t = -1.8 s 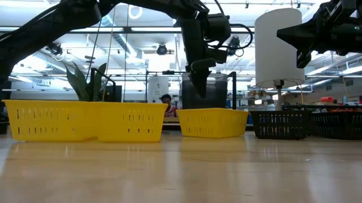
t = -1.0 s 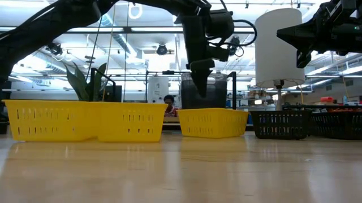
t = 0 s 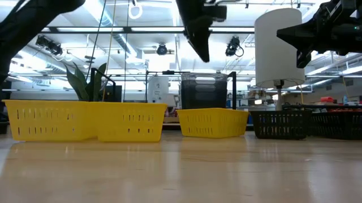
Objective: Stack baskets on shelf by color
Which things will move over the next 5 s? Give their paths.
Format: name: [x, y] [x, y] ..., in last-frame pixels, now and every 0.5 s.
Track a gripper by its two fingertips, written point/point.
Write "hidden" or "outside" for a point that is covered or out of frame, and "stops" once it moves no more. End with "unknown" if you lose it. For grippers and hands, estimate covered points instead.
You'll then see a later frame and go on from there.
yellow plastic basket: [213, 123] [213, 123] [213, 123] [212, 123] [212, 123] [210, 118] [200, 97] [189, 75] [177, 59] [163, 63] [149, 68]
robot's left gripper: [207, 61]/[209, 62] [201, 70]/[198, 69] [208, 101]/[203, 104] [210, 115]/[205, 118] [212, 116]/[209, 119] [206, 122]/[206, 122] [213, 97]/[213, 97] [203, 61]/[203, 61] [185, 47]/[185, 46] [163, 55]/[163, 55] [158, 55]/[158, 55]

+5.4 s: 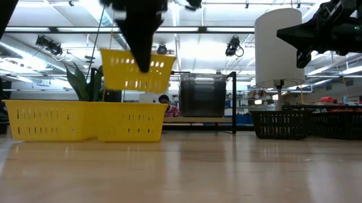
yellow plastic basket: [137, 71] [133, 94] [127, 112] [126, 116] stops
yellow plastic basket: [54, 120] [54, 120] [54, 120] [54, 120] [54, 120] [54, 120] [53, 120] [57, 103] [73, 71] [102, 56] [117, 70]
robot's left gripper: [146, 74]/[146, 74] [140, 97]/[140, 98] [135, 97]/[132, 102] [128, 55]/[122, 56] [70, 77]/[64, 76] [51, 112]/[40, 114] [36, 128]/[33, 128] [31, 118]/[31, 118] [58, 63]/[58, 63] [90, 45]/[90, 45] [108, 68]/[108, 68]

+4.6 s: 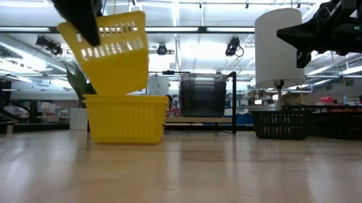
yellow plastic basket: [126, 116] [125, 116] [119, 116] [117, 117] [117, 117] [116, 116] [127, 103] [145, 86] [152, 88] [156, 95] [159, 101]
yellow plastic basket: [126, 122] [125, 122] [119, 122] [117, 123] [117, 123] [116, 122] [126, 108] [145, 90] [152, 91] [156, 97] [159, 104]
yellow plastic basket: [109, 54] [116, 72] [114, 88] [117, 111] [117, 111] [117, 111] [127, 99] [145, 83] [152, 86] [156, 92] [159, 99]
robot's left gripper: [97, 45]/[97, 45] [109, 74]/[109, 74] [104, 85]/[103, 85] [118, 82]/[118, 76] [134, 100]/[137, 100] [125, 125]/[125, 127] [123, 112]/[123, 112] [151, 83]/[151, 83] [155, 90]/[155, 90] [157, 93]/[157, 93] [163, 104]/[163, 104]

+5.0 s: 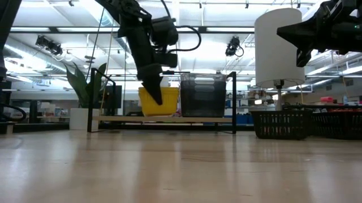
robot's left gripper: [163, 104]/[163, 104] [164, 101]/[164, 103] [165, 98]/[166, 101] [166, 84]/[169, 86] outside outside outside outside [90, 4]/[89, 4] stops
robot's right gripper: [277, 31]/[276, 32] [277, 31]/[276, 32] [277, 31]/[276, 32] [277, 31]/[276, 32] [277, 31]/[276, 32] [277, 30]/[276, 31] [277, 30]/[276, 31] [277, 30]/[276, 31] [277, 28]/[277, 29] [274, 30]/[273, 31] [287, 54]/[287, 54]

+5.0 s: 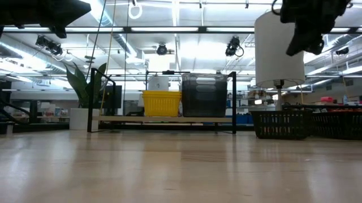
black plastic basket: [340, 125] [340, 125] [340, 125] [340, 125] [340, 125] [340, 124] [338, 118] [342, 70] [352, 59] hidden hidden
robot's right gripper: [287, 54]/[287, 54] [331, 80]/[330, 80] [351, 94]/[344, 95] outside/[349, 112] [358, 123]/[348, 121] outside/[361, 134] outside [360, 62]/[360, 62] outside outside outside

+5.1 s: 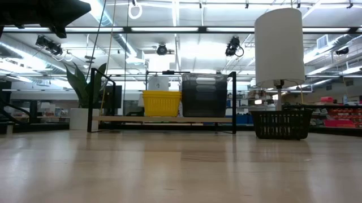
black plastic basket: hidden hidden hidden hidden hidden [341, 119] [329, 118] [317, 117] stops
black plastic basket: [281, 125] [281, 125] [281, 125] [281, 125] [281, 125] [281, 125] hidden hidden hidden hidden [270, 89]
black plastic basket: hidden hidden hidden hidden hidden [341, 127] [329, 126] [317, 126] stops
robot's right gripper: outside outside outside outside outside [303, 117]/[286, 111] [278, 87]/[273, 85] [273, 109]/[271, 109] [272, 124]/[270, 121] [282, 131]/[282, 131] [264, 88]/[264, 88]

